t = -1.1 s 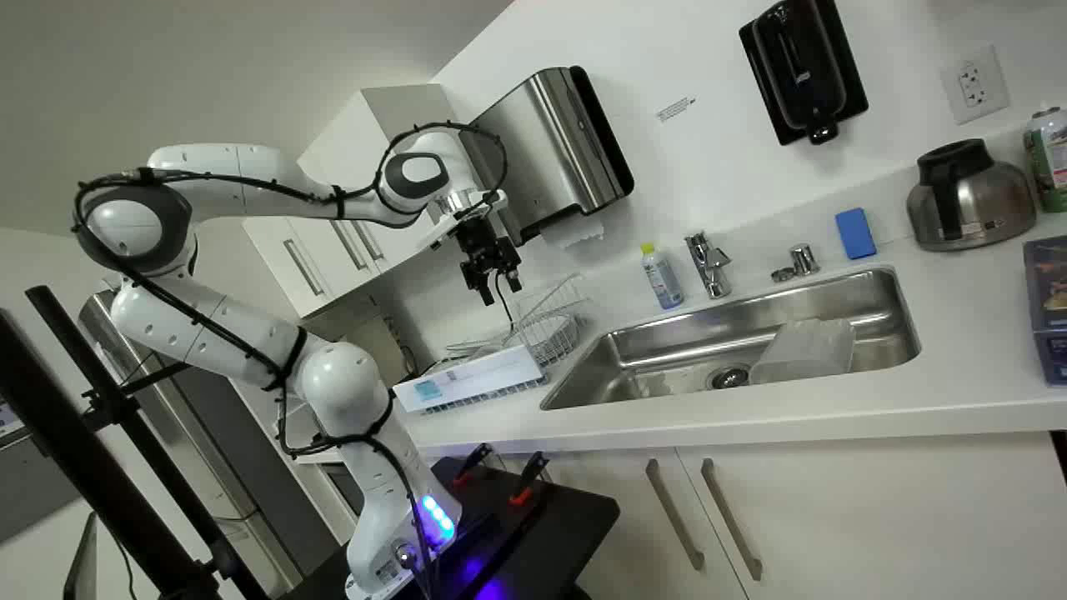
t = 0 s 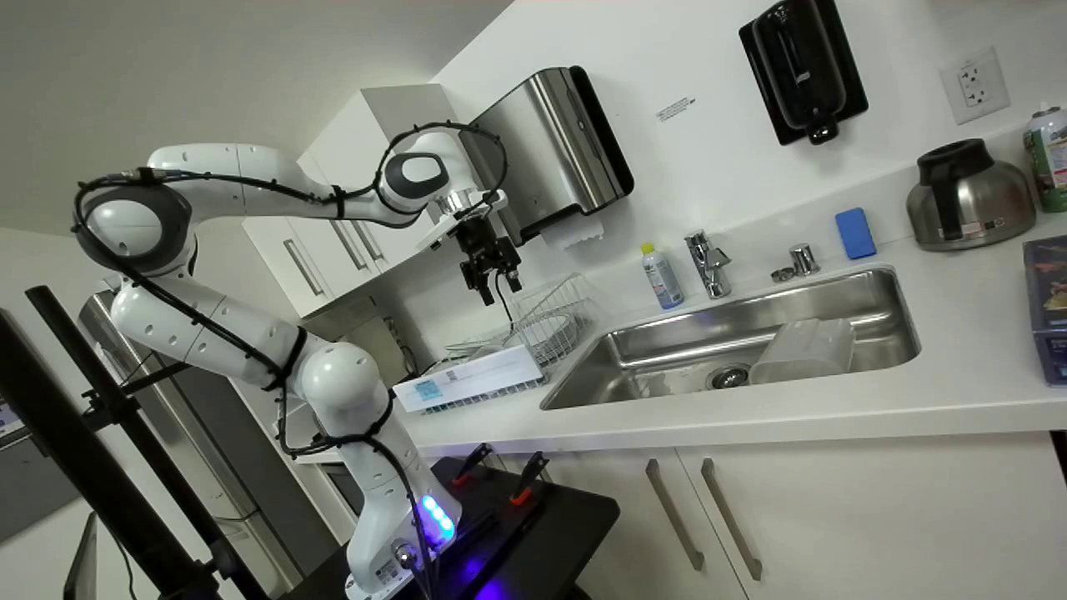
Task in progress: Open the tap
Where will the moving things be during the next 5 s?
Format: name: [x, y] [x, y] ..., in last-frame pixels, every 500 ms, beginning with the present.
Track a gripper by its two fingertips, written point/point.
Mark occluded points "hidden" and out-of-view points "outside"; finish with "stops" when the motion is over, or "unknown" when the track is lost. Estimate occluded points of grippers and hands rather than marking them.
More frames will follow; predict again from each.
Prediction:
gripper: [519, 291]/[493, 304] [537, 282]/[515, 291] [600, 266]/[580, 266] [605, 266]/[585, 266] [629, 262]/[610, 251] [668, 249]/[645, 234] [671, 252]/[649, 236] [675, 253]/[659, 230] [695, 247]/[681, 221] stops

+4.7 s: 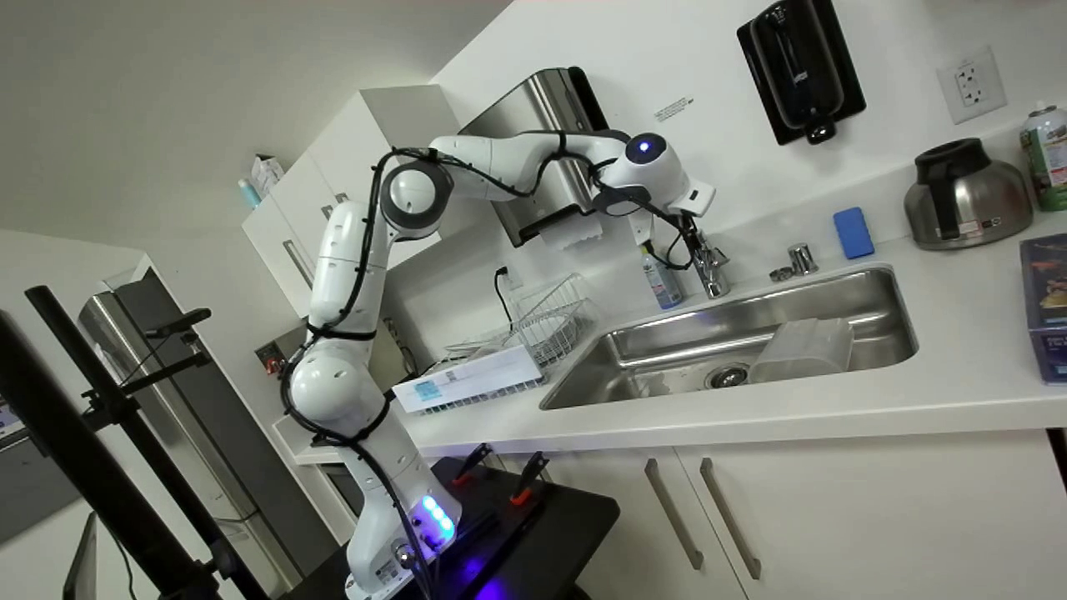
gripper: [698, 247]/[687, 219] [700, 251]/[688, 223] [699, 246]/[692, 230] [695, 235]/[693, 229] [694, 230]/[692, 227] [694, 229]/[692, 226] [693, 229]/[692, 226] [693, 228]/[692, 225] [698, 213]/[692, 204] [688, 194]/[674, 176] [670, 205]/[655, 189]

